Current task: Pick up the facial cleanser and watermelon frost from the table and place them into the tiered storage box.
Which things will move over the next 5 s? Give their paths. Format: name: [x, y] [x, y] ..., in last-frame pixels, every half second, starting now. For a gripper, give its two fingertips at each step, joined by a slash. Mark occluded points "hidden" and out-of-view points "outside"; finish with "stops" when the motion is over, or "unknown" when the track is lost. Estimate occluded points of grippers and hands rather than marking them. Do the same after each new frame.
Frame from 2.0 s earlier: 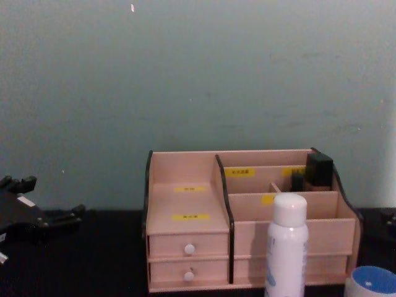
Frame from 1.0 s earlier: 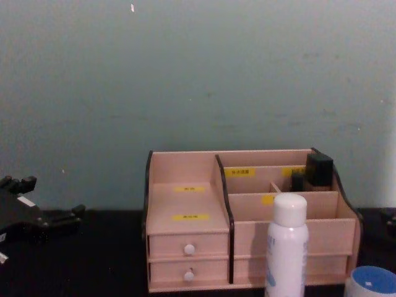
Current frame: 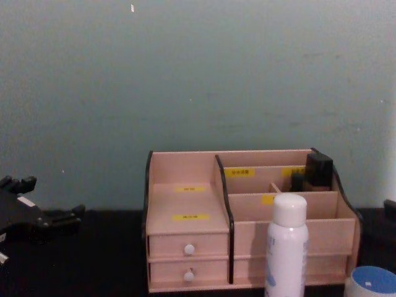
robot's right gripper: [388, 207]/outside [339, 217]/[379, 184] [310, 244]/[347, 209] [293, 263]/[330, 229] [285, 259]/[322, 230] [275, 257]/[312, 230] [267, 258]/[304, 233] [265, 259]/[302, 235] [266, 258]/[303, 235] [269, 256]/[299, 236] [273, 253]/[295, 238]

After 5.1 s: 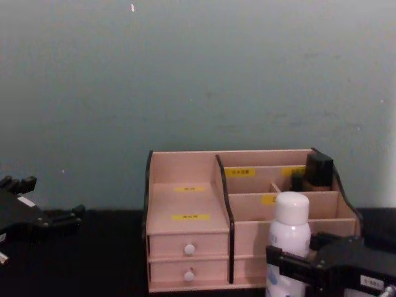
white spray bottle: [288, 251] [288, 249] [290, 211] [290, 157] [286, 135] [277, 134] [272, 139] [267, 145] [262, 152] [261, 159] [261, 167]
robot's right gripper: [273, 253]/[295, 238] [272, 253]/[294, 237] [276, 207]/[298, 195] [277, 143]/[299, 136] [274, 129]/[297, 124] [263, 129]/[286, 123] [257, 131]/[279, 125] [251, 134]/[273, 128] [249, 144]/[270, 138] [247, 156]/[269, 149] [248, 166]/[269, 159]

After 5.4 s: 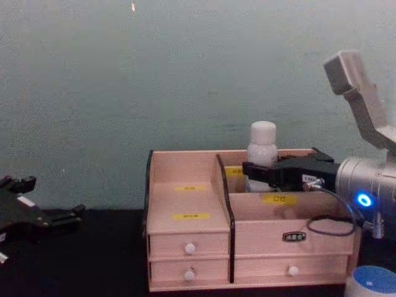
robot's right gripper: [248, 168]/[269, 161] [247, 169]/[272, 161] [242, 170]/[278, 159] [247, 149]/[284, 137] [285, 127]/[324, 117] [346, 161]/[386, 146] [388, 211]/outside [383, 255]/outside [373, 274]/outside [367, 283]/outside [363, 293]/outside

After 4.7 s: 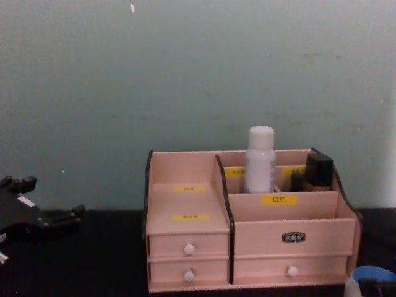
clear jar with blue lid: [372, 291] [372, 291] [372, 291] [372, 291] [372, 291] [372, 291] [374, 290] [374, 290] [370, 287] [347, 271] [303, 239]
robot's right gripper: [365, 287]/outside [363, 295]/outside [362, 296]/outside outside/[395, 276] outside/[395, 275] outside/[395, 275] [364, 294]/[390, 277] [365, 294]/[390, 277] [364, 292]/[388, 274] [338, 267]/[360, 249] [292, 230]/[314, 213]

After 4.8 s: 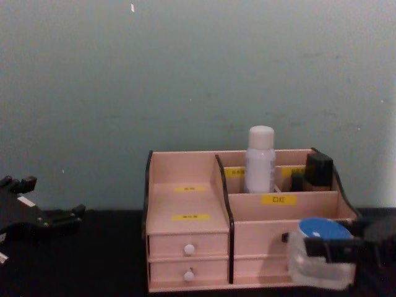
clear jar with blue lid: [322, 254] [276, 216] [244, 195] [216, 183] [205, 189] [194, 194] [189, 195] [188, 194] [189, 194] stops
robot's right gripper: [310, 245]/[333, 228] [265, 207]/[288, 193] [232, 186]/[255, 173] [203, 174]/[227, 162] [190, 181]/[214, 169] [184, 186]/[208, 174] [178, 187]/[202, 176] [177, 186]/[201, 176] [178, 186]/[203, 176] [178, 187]/[203, 177] [174, 189]/[208, 175]

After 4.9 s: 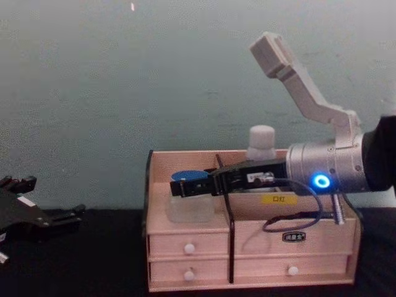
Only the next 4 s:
robot's right gripper: [175, 189]/[207, 176] [174, 189]/[208, 175] [182, 161]/[218, 145] [245, 146]/[279, 130] [358, 162]/[395, 152] outside outside stops

